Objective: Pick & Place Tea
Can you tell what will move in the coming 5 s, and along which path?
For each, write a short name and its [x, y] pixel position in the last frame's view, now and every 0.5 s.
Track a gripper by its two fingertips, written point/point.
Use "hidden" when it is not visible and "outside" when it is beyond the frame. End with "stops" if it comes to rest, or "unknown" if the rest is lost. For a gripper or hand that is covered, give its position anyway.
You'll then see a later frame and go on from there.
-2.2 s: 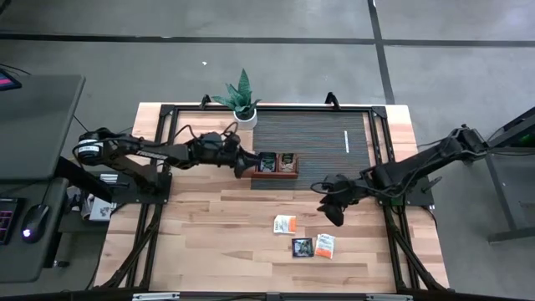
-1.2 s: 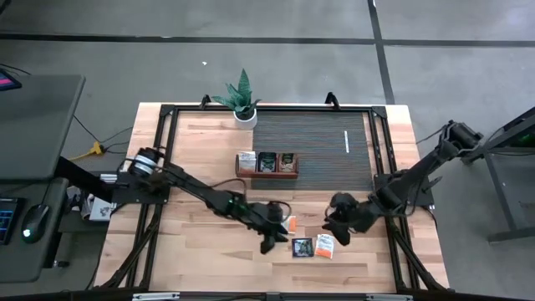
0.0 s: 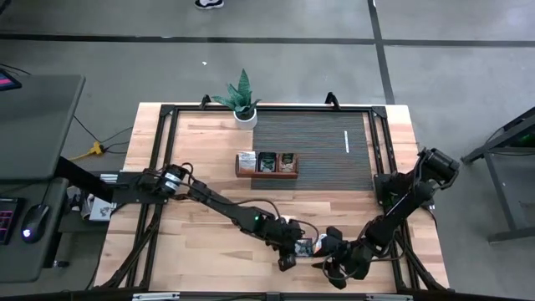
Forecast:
robot's right gripper: [313, 268]/[313, 259] [312, 263]/[313, 255] [316, 258]/[317, 250] [313, 249]/[312, 240] [313, 248]/[312, 240] [310, 249]/[311, 242] [311, 246]/[311, 245] [313, 249]/[313, 247] [311, 252]/[312, 242] [313, 253]/[313, 242] [316, 256]/[317, 245]

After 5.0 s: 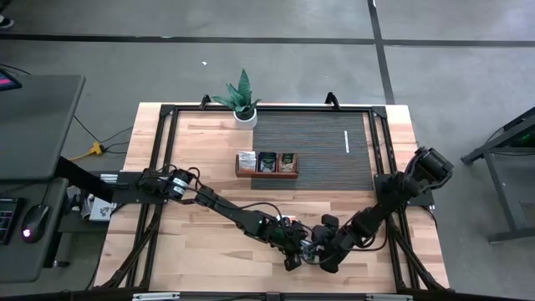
white and orange tea packet: [285, 224] [285, 224] [285, 224] [285, 224] hidden hidden [279, 215] stops
robot's left gripper: [297, 244]/[299, 251] [297, 244]/[299, 251] [299, 243]/[301, 250] [299, 244]/[301, 250] [295, 232]/[296, 239] [291, 218]/[292, 226] [302, 227]/[302, 234] [308, 225]/[309, 232] [301, 220]/[302, 227] [306, 222]/[307, 229] [309, 221]/[310, 228]
robot's right gripper: [316, 256]/[317, 245] [313, 255]/[315, 244] [314, 253]/[315, 243] [315, 247]/[315, 247] [316, 246]/[316, 246] [318, 238]/[318, 238] [319, 226]/[319, 226] stops

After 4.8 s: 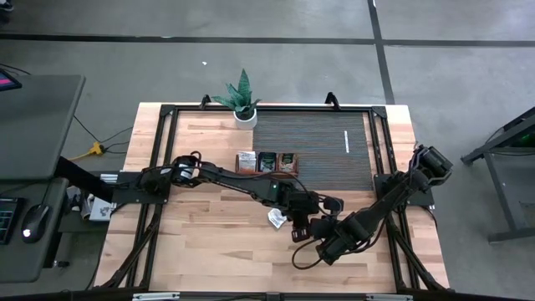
robot's left gripper: [308, 221]/[309, 228] [308, 222]/[309, 227] [308, 227]/[308, 227] [305, 231]/[305, 231] [310, 211]/[310, 211] [318, 196]/[318, 196] [322, 184]/[322, 184] stops
robot's right gripper: [319, 226]/[319, 226] [319, 226]/[319, 226] [318, 226]/[318, 226] [320, 227]/[320, 223] [336, 220]/[340, 212] [334, 223]/[337, 215] [333, 206]/[335, 197] [341, 189]/[342, 178] [344, 189]/[345, 177] [347, 186]/[347, 178] [347, 182]/[347, 182]

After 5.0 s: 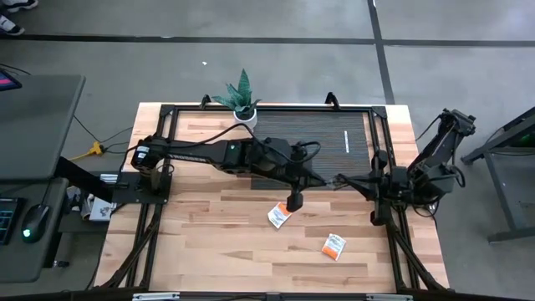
dark blue tea packet: [336, 182] [334, 181] [320, 182] [297, 173] [278, 163] [268, 163] stops
robot's left gripper: [326, 183]/[326, 183] [322, 176]/[322, 188] [285, 146]/[286, 158] [259, 159]/[260, 166] [234, 165]/[233, 171] [228, 170]/[226, 176] [228, 171]/[226, 176] [228, 171]/[226, 177] [230, 176]/[229, 181] [243, 186]/[243, 190] [253, 201]/[255, 205]
robot's right gripper: [347, 182]/[347, 182] [346, 178]/[346, 178] [328, 185]/[328, 185] [301, 172]/[301, 172] [275, 154]/[275, 154] [268, 157]/[268, 157] [267, 157]/[267, 157] [267, 157]/[268, 152] [268, 160]/[270, 154] [282, 189]/[282, 189] [292, 211]/[292, 211]

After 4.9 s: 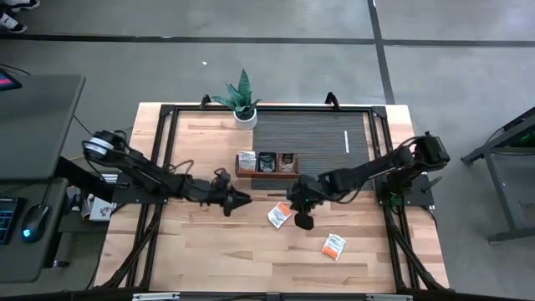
white and orange tea packet: [279, 215] [279, 215] [279, 215] [279, 215] [277, 216] [276, 216] [274, 216] [266, 205] [254, 185] [247, 163] hidden
robot's left gripper: [251, 197]/[252, 201] [275, 213]/[277, 216] [275, 214]/[279, 216] [271, 217]/[275, 220] [265, 219]/[270, 221] [264, 218]/[268, 220] [264, 220]/[264, 220] [260, 215]/[260, 215] [244, 189]/[244, 189] [234, 154]/[234, 154] [240, 154]/[240, 154]
robot's right gripper: [290, 208]/[290, 208] [291, 214]/[291, 213] [287, 213]/[287, 213] [286, 215]/[286, 215] [286, 217]/[286, 217] [283, 217]/[283, 217] [282, 217]/[282, 217] [288, 211]/[288, 211] [322, 211]/[322, 211] [330, 214]/[330, 214] [329, 212]/[329, 212]

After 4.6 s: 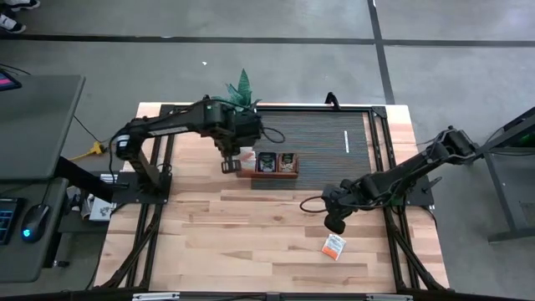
robot's left gripper: [235, 151]/[235, 151] [240, 152]/[240, 152] [244, 153]/[244, 153] [244, 155]/[244, 155] [244, 155]/[244, 156] [245, 151]/[243, 159] [245, 144]/[243, 154] [264, 157]/[265, 167] [300, 196]/[298, 206] [306, 215]/[304, 225] [305, 218]/[304, 228]
robot's right gripper: [330, 213]/[330, 213] [329, 212]/[329, 212] [327, 211]/[327, 211] [326, 211]/[326, 211] [326, 211]/[326, 211] [326, 211]/[326, 211] [327, 212]/[327, 212] [336, 214]/[336, 214] [343, 243]/[343, 243] [338, 258]/[338, 258] [337, 255]/[337, 255]

